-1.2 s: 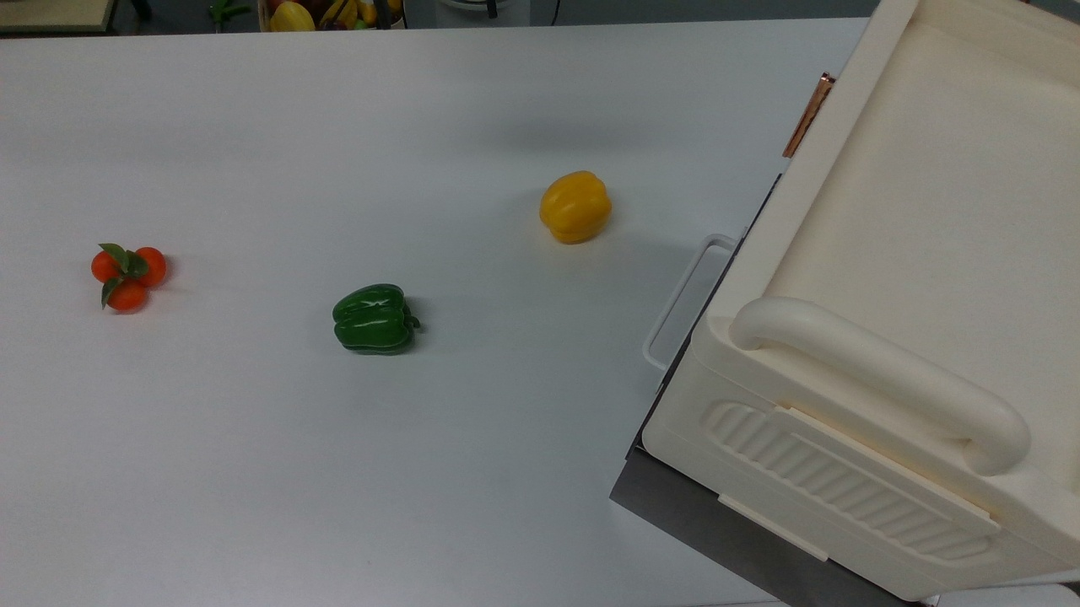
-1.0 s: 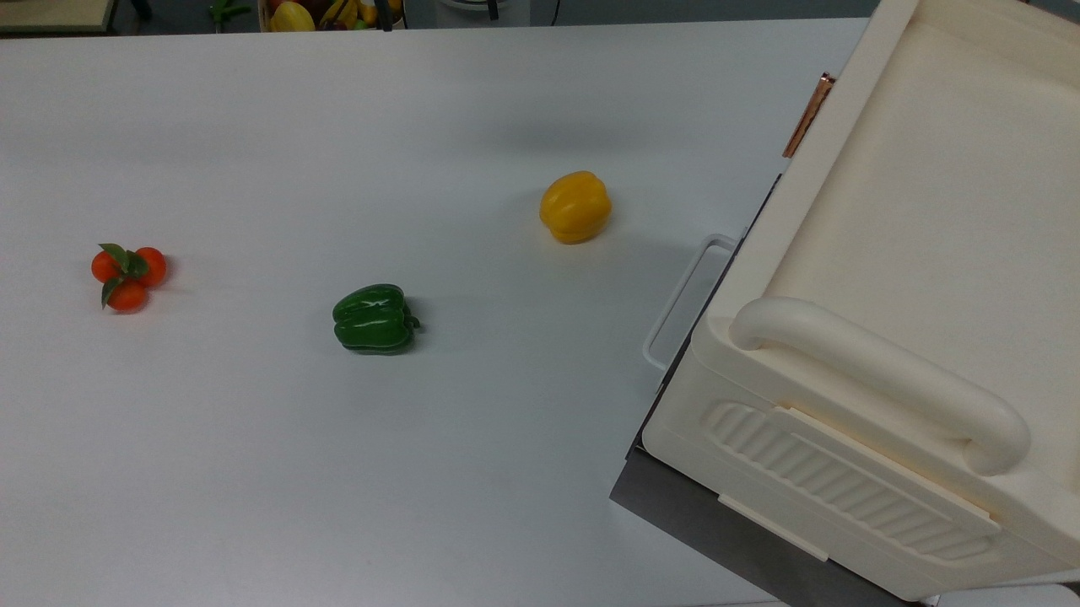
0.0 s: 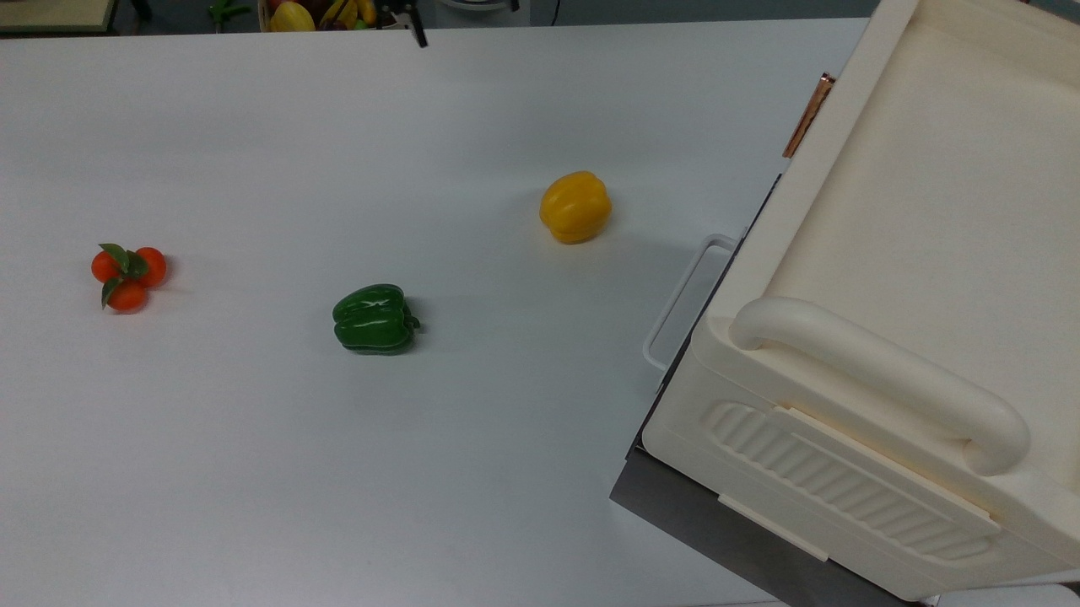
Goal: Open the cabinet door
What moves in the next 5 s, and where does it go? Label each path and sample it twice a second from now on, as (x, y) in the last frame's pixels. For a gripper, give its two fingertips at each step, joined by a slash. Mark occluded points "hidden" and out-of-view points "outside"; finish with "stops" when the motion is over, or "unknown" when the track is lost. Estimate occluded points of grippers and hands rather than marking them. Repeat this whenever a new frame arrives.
cream cabinet door with copper handle: (771, 209) (771, 209) (771, 209) (771, 209) (771, 209) (771, 209) (774, 207) (777, 205) (773, 203) (753, 200) (711, 196)
gripper: (428, 45)/(511, 13) (566, 59)/(607, 28) (668, 62)/(697, 35) (740, 81)/(757, 60) (787, 94)/(800, 77) (798, 107)/(811, 91) (806, 105)/(818, 89) (826, 103)/(834, 92) (826, 102)/(833, 92) (775, 86)/(783, 76) (700, 74)/(710, 64)

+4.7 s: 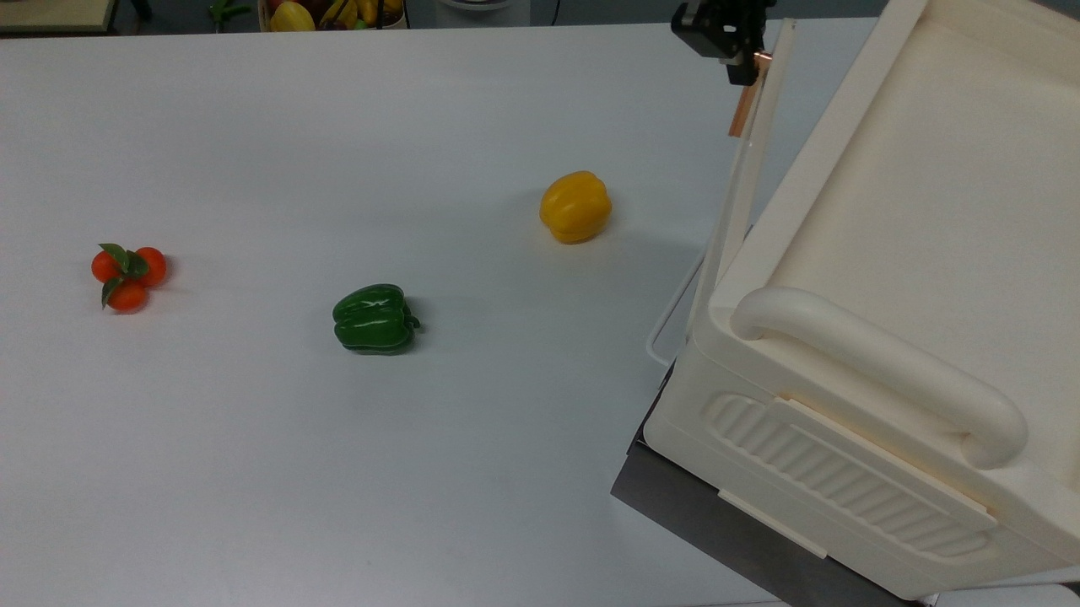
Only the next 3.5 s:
cream cabinet door with copper handle: (737, 197) (684, 198) (628, 210) (579, 233) (553, 256) (549, 261) (553, 255) (556, 252)
gripper: (749, 81)/(757, 71) (647, 73)/(656, 64) (540, 94)/(548, 88) (447, 143)/(458, 138) (344, 153)/(373, 142) (270, 37)/outside outside outside

